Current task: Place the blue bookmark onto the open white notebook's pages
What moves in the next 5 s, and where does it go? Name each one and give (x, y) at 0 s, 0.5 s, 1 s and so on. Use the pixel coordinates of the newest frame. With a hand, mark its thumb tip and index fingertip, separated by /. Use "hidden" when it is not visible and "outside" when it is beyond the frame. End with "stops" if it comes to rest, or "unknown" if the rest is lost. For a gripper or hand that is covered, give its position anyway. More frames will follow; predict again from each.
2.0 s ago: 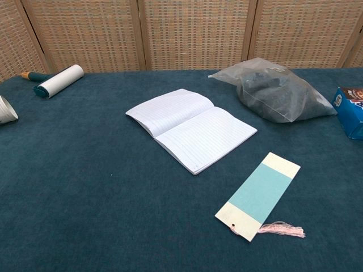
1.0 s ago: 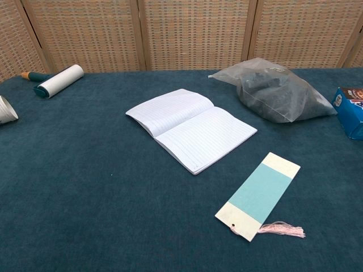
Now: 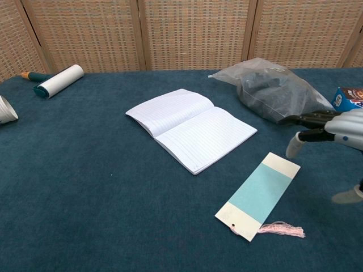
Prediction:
blue and cream bookmark with pink tassel: (259, 194) (259, 194) (259, 194) (259, 194) (259, 194) (261, 198) (261, 195) (258, 184) (252, 168) (237, 157) (228, 147)
silver five-fingered robot hand: (334, 199)/(289, 156) (303, 188)/(257, 147) (288, 198)/(244, 162) (283, 208)/(239, 175) (281, 211)/(241, 181) (280, 212)/(244, 185) (279, 209)/(244, 183) (276, 200)/(242, 173) (268, 184)/(236, 158) (250, 173)/(222, 149) (240, 161)/(215, 139)

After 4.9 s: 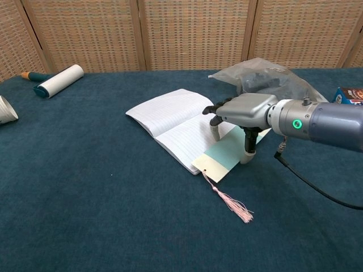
blue and cream bookmark with pink tassel: (231, 147) (219, 144) (205, 136) (199, 131) (196, 127) (195, 126) (193, 125) stops
silver five-fingered robot hand: (242, 162)/(218, 140) (230, 159)/(206, 137) (216, 150)/(194, 129) (208, 144)/(189, 124) (205, 139)/(186, 119) (203, 137)/(180, 112) (202, 131)/(180, 107) (206, 121)/(192, 109) (207, 127)/(190, 120) (212, 135)/(191, 125) (210, 138)/(190, 129)

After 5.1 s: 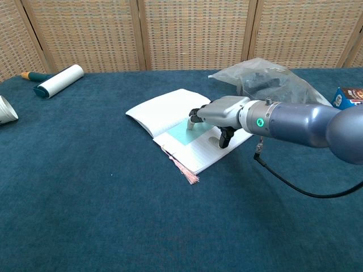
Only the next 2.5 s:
silver five-fingered robot hand: (210, 139)/(189, 129) (211, 138)/(191, 128) (213, 132)/(190, 119) (228, 130)/(195, 99) (287, 142)/(247, 87) (358, 158)/(319, 90)

